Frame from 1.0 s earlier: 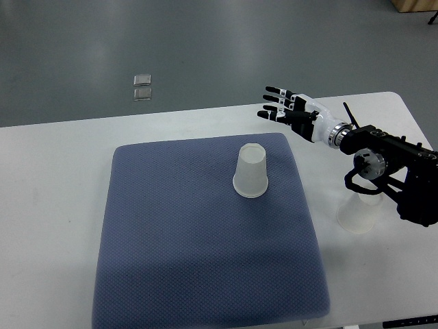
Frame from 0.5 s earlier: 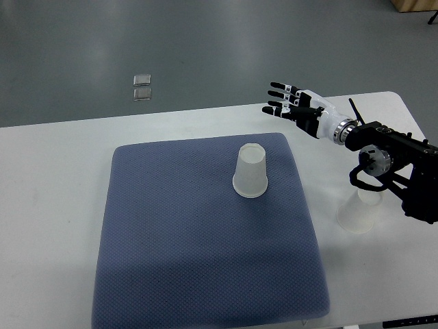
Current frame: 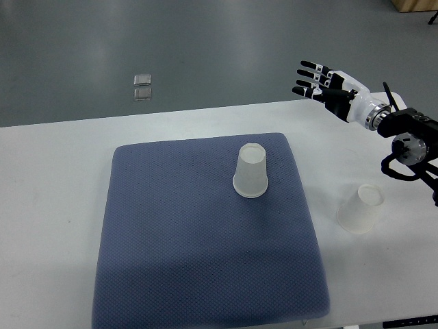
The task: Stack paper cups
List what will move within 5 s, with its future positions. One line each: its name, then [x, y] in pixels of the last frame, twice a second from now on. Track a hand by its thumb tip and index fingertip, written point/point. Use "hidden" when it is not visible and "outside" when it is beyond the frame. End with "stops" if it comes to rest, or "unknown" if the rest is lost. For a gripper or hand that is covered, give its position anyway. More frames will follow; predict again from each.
white paper cup: [360, 209] [360, 209] [360, 209] [360, 209] [360, 209] [360, 209] [360, 209] [360, 207] [359, 206] [351, 186] [308, 141]
black and white robot hand: [293, 90]/[300, 63] [343, 90]/[339, 51] [369, 144]/[345, 98] [390, 196]/[350, 152] [379, 217]/[345, 174] [371, 218]/[338, 178] [369, 220]/[338, 185] [368, 218]/[340, 189] [367, 216]/[342, 193] [357, 195]/[335, 175] [316, 149]/[292, 129]

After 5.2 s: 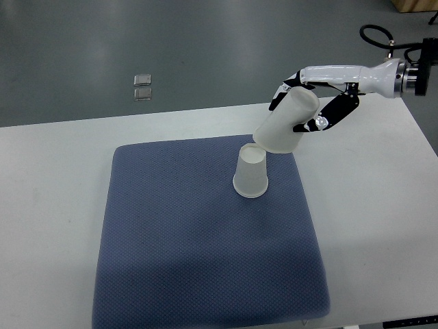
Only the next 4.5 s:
white paper cup: [285, 122] [258, 132] [252, 139] [254, 137] [255, 136] [255, 134] [255, 137] [254, 151] [251, 166] [251, 166]
black and white robot hand: [294, 130]/[270, 109] [265, 139]/[242, 121] [258, 146]/[236, 129] [260, 144]/[238, 129] [260, 143]/[239, 127] [261, 142]/[239, 126] [261, 145]/[237, 127] [263, 157]/[233, 127] [267, 151]/[237, 107] [284, 92]/[285, 65]

